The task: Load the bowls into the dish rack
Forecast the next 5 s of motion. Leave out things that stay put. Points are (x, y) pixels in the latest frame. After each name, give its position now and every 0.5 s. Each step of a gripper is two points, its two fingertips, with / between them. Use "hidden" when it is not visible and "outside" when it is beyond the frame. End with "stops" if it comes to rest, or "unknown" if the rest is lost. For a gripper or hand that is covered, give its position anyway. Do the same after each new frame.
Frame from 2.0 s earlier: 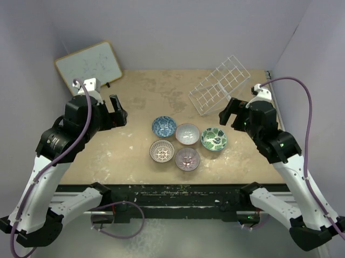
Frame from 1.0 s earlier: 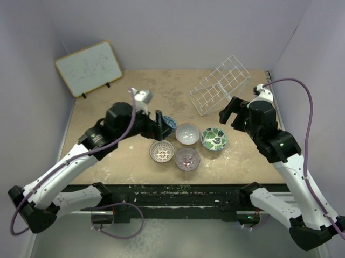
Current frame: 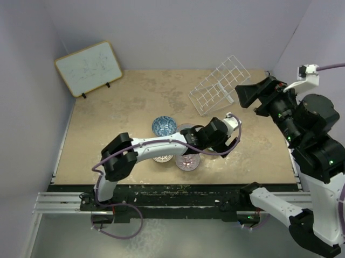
green leaf-patterned bowl: hidden (214, 139) (214, 139) (214, 139) (213, 138) (216, 132) hidden (200, 112) (203, 92) (198, 95) (199, 90)
robot's left gripper: (216, 135)/(230, 149) (219, 139)/(229, 151) (217, 143)/(225, 153) (215, 143)/(222, 151) (217, 145)/(218, 147) (220, 144)/(220, 144) (225, 123)/(225, 123) (208, 107)/(208, 107) (204, 88)/(204, 88) (199, 90)/(199, 89) (200, 84)/(200, 84)
robot's right gripper: (239, 85)/(257, 91) (244, 89)/(261, 94) (245, 90)/(262, 95) (246, 91)/(264, 97) (244, 91)/(262, 97) (243, 92)/(261, 98) (243, 93)/(261, 98) (243, 92)/(261, 97) (241, 92)/(261, 96) stops

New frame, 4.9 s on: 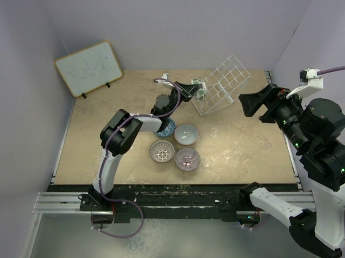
green leaf-patterned bowl: (199, 89) (199, 92) (203, 91) (206, 92) (205, 92) (204, 92) stops
robot's left gripper: (200, 85)/(200, 84) (200, 87)/(200, 87) (203, 85)/(203, 85) (205, 85)/(205, 84) (203, 85)/(203, 85) (201, 85)/(201, 85) (200, 87)/(200, 86) (199, 89)/(198, 83) (197, 89)/(197, 78) (192, 102)/(194, 90) (186, 96)/(192, 83)
robot's right gripper: (241, 93)/(262, 96) (240, 94)/(260, 97) (239, 94)/(260, 97) (239, 94)/(261, 97) (238, 95)/(259, 97) (237, 96)/(259, 97) (235, 95)/(257, 97) stops

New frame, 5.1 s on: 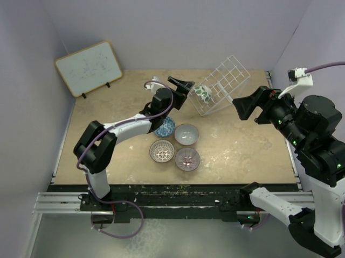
light grey bowl with red rim: (187, 134) (187, 134) (187, 134) hidden hidden (184, 132) hidden (201, 86) (214, 82) stops
robot's left gripper: (185, 96)/(192, 83) (173, 112)/(188, 106) (184, 131)/(199, 136) (191, 135)/(200, 140) (191, 136)/(196, 139) (195, 135)/(195, 135) (211, 110)/(211, 110) (210, 84)/(210, 84) (218, 76)/(218, 76) (213, 75)/(213, 75) (211, 72)/(211, 72)

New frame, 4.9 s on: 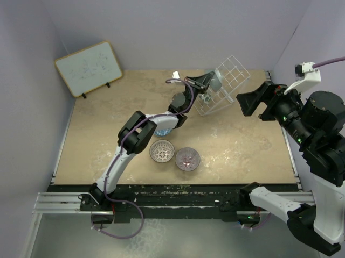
light grey bowl with red rim: (214, 80) (213, 81) (211, 82) (210, 85) (210, 86) (209, 87) stops
robot's left gripper: (212, 73)/(212, 73) (210, 74)/(210, 74) (208, 75)/(208, 75) (208, 77)/(208, 77) (208, 78)/(208, 77) (208, 80)/(208, 79) (207, 81)/(208, 77) (206, 83)/(208, 74) (203, 85)/(207, 73) (200, 86)/(206, 73) (193, 87)/(201, 75)

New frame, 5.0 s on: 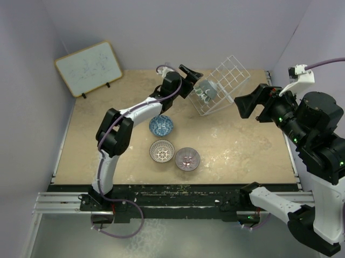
purple striped bowl: (188, 159) (188, 159) (188, 159) hidden (188, 159) (188, 159) (186, 159) (198, 147) (212, 115) (226, 92) (225, 79)
robot's left gripper: (192, 87)/(201, 75) (184, 94)/(198, 88) (197, 148)/(213, 155) (192, 159)/(200, 163) (193, 161)/(200, 165) (194, 162)/(198, 165) (195, 164)/(196, 165) (207, 156)/(207, 156) (216, 113)/(216, 113) (227, 87)/(227, 87) (224, 72)/(224, 72)
robot's right gripper: (236, 96)/(259, 97) (238, 97)/(261, 98) (237, 98)/(258, 99) (238, 98)/(259, 100) (237, 99)/(258, 101) (236, 101)/(257, 103) (238, 102)/(259, 104) (239, 102)/(260, 104) (247, 96)/(268, 98) (243, 95)/(265, 97) (244, 95)/(267, 96)

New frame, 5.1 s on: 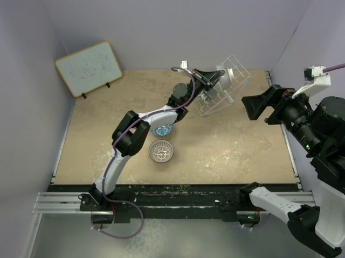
purple striped bowl: (225, 77) (218, 79) (217, 79) (216, 81) (215, 84) stops
robot's left gripper: (222, 71)/(222, 71) (214, 72)/(214, 72) (213, 74)/(213, 74) (212, 76)/(212, 76) (211, 79)/(211, 78) (211, 79)/(211, 78) (209, 80)/(210, 76) (206, 82)/(209, 74) (202, 82)/(207, 70) (189, 86)/(199, 76) (170, 103)/(187, 101)

